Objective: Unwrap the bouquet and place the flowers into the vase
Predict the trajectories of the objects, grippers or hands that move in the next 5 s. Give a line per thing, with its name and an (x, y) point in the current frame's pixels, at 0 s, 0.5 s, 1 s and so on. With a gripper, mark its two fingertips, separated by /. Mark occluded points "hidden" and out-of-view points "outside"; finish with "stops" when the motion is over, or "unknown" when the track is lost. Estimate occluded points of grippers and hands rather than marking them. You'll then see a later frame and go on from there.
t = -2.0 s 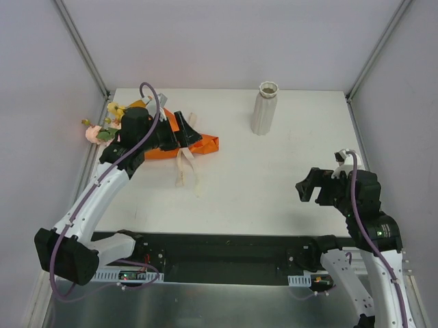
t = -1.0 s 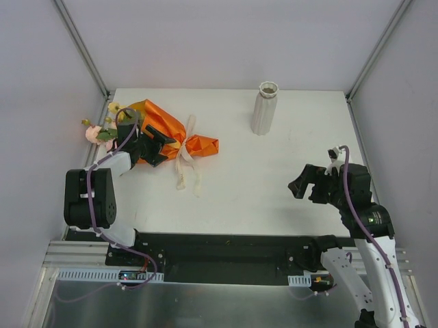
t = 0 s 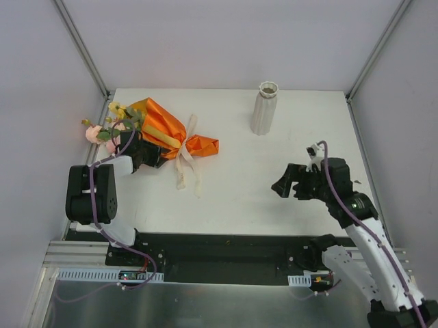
orange wrapping paper: (168, 135) (168, 137) (171, 143) (172, 145) (172, 145) (172, 149) stops
pink and yellow flowers: (125, 131) (125, 131) (129, 136) (130, 137) stops
cream ribbon: (187, 156) (185, 161) (191, 169) (192, 170) (193, 170) (192, 170) (193, 163) (206, 159) (205, 175) (205, 186) (207, 192)
robot's left gripper: (167, 157)/(169, 150) (168, 158)/(168, 157) (172, 164)/(172, 164) (175, 168)/(176, 165) (175, 168)/(177, 164) (186, 154)/(187, 153) (185, 158)/(186, 157) (185, 158)/(186, 157) (183, 157)/(185, 154) (182, 158)/(189, 152) (187, 156)/(191, 154)
robot's right gripper: (272, 187)/(292, 187) (210, 176)/(229, 167) (188, 179)/(204, 171) (196, 178)/(196, 178) (197, 175)/(197, 175) (198, 173)/(198, 173) (202, 146)/(202, 146) (237, 136)/(237, 136) (238, 167)/(238, 167) (233, 190)/(237, 188) (239, 188)/(247, 186)

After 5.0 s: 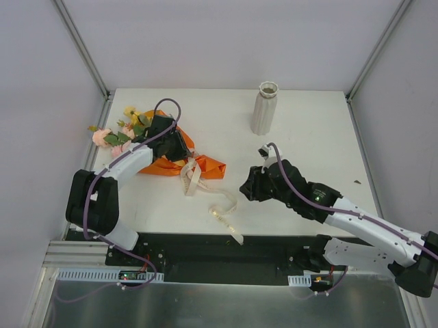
orange wrapping paper: (172, 151) (172, 151) (172, 151) (172, 151) (172, 151) (172, 151) (172, 151) (176, 152) (185, 155) (190, 159) (190, 159)
pink and yellow flowers: (132, 139) (132, 139) (132, 139) (132, 139) (132, 139) (132, 139) (132, 139) (135, 140) (144, 144) (149, 146) (149, 146)
cream ribbon: (207, 192) (207, 192) (199, 184) (190, 175) (188, 181) (187, 187) (186, 194) (188, 194) (195, 194) (196, 196) (192, 198)
robot's left gripper: (187, 156)/(191, 155) (187, 156)/(188, 156) (180, 128)/(181, 128) (149, 133)/(150, 133) (121, 139)/(122, 139) (123, 162)/(124, 162) (135, 179)/(135, 179) (122, 176)/(123, 176) (121, 176)/(122, 176) (120, 182)/(141, 175) (165, 175)/(185, 171)
robot's right gripper: (241, 188)/(248, 186) (251, 188)/(258, 186) (255, 188)/(263, 187) (235, 182)/(243, 180) (206, 171)/(216, 167) (191, 161)/(208, 156) (200, 162)/(209, 158) (212, 161)/(212, 161) (211, 166)/(211, 166) (220, 171)/(230, 167) (214, 196)/(227, 189)

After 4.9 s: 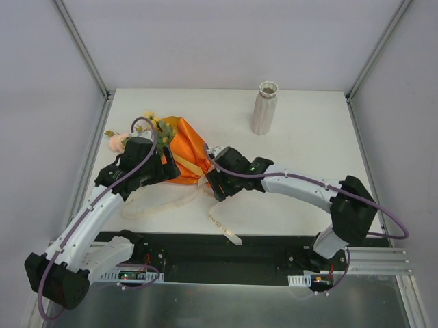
cream ribbon: (192, 198) (192, 198) (192, 198) (195, 194) (202, 180) (201, 186) stops
robot's left gripper: (158, 176)/(179, 172) (176, 174)/(194, 169) (177, 175)/(194, 169) (193, 174)/(206, 168) (192, 176)/(202, 171) (193, 167)/(203, 163) (194, 163)/(200, 157) (193, 164)/(199, 158) (195, 167)/(199, 164) (202, 166)/(204, 165) (207, 167)/(209, 166)
robot's right gripper: (216, 196)/(229, 188) (207, 200)/(219, 195) (215, 198)/(215, 198) (238, 184)/(238, 184) (279, 156)/(279, 156) (234, 157)/(246, 154) (209, 165)/(210, 165) (212, 178)/(212, 178) (213, 179)/(213, 179) (212, 170)/(213, 170) (214, 175)/(214, 175)

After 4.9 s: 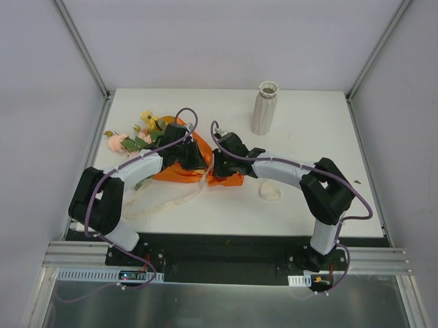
robot's left gripper: (205, 167)/(208, 166) (209, 170)/(210, 170) (206, 171)/(208, 170) (206, 172)/(208, 171) (207, 171)/(208, 171) (205, 167)/(206, 167) (199, 165)/(200, 165) (200, 167)/(200, 166) (200, 167)/(200, 167) (199, 169)/(200, 169) (189, 155)/(191, 155)
robot's right gripper: (213, 174)/(213, 174) (214, 176)/(214, 176) (214, 176)/(214, 176) (214, 176)/(214, 176) (214, 176)/(214, 176) (214, 176)/(214, 176) (211, 172)/(211, 172) (205, 169)/(206, 169) (205, 170)/(207, 170) (203, 169)/(204, 169) (200, 165)/(200, 165)

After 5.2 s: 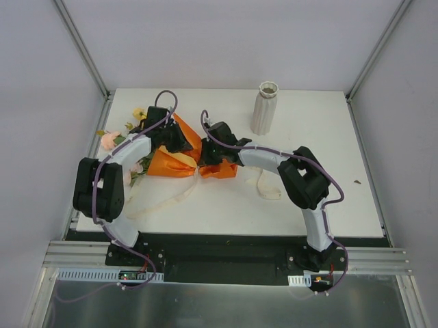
robot's left gripper: (191, 148)/(193, 148) (191, 158)/(191, 158) (191, 161)/(191, 161) (186, 152)/(189, 150) (183, 158)/(185, 156) (184, 158)/(186, 156) (184, 158)/(186, 156) (184, 158)/(186, 156) (185, 158)/(187, 157) (187, 161)/(189, 159) (187, 161)/(189, 159)
robot's right gripper: (199, 164)/(199, 164) (195, 161)/(195, 161) (190, 154)/(190, 154) (199, 156)/(200, 156) (198, 163)/(200, 163) (197, 165)/(198, 165) (195, 165)/(196, 165) (193, 161)/(194, 161) (193, 164)/(195, 164) (189, 164)/(191, 164) (183, 162)/(184, 162)

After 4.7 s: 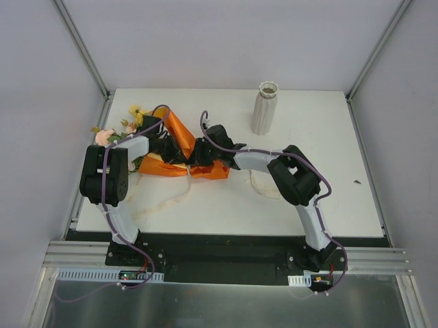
orange wrapping paper: (176, 150) (175, 150) (174, 150) (174, 150) (174, 150) (177, 152) (181, 154) stops
cream ribbon: (193, 183) (190, 184) (188, 173) (192, 157) (255, 138) (303, 147) (310, 178) (314, 198) stops
robot's left gripper: (187, 161)/(189, 159) (188, 161)/(190, 160) (188, 161)/(190, 160) (188, 161)/(190, 160) (188, 161)/(190, 160) (188, 162)/(191, 160) (189, 157)/(197, 154) (192, 146)/(203, 144) (201, 151)/(212, 149) (202, 151)/(214, 150) (197, 154)/(210, 154)
robot's right gripper: (186, 163)/(188, 163) (181, 164)/(182, 164) (181, 149)/(181, 149) (188, 130)/(188, 130) (280, 74)/(280, 74) (407, 104)/(407, 104) (372, 124)/(372, 124) (356, 188)/(356, 188) (326, 182)/(340, 192) (275, 192)/(288, 197) (279, 188)/(291, 195)

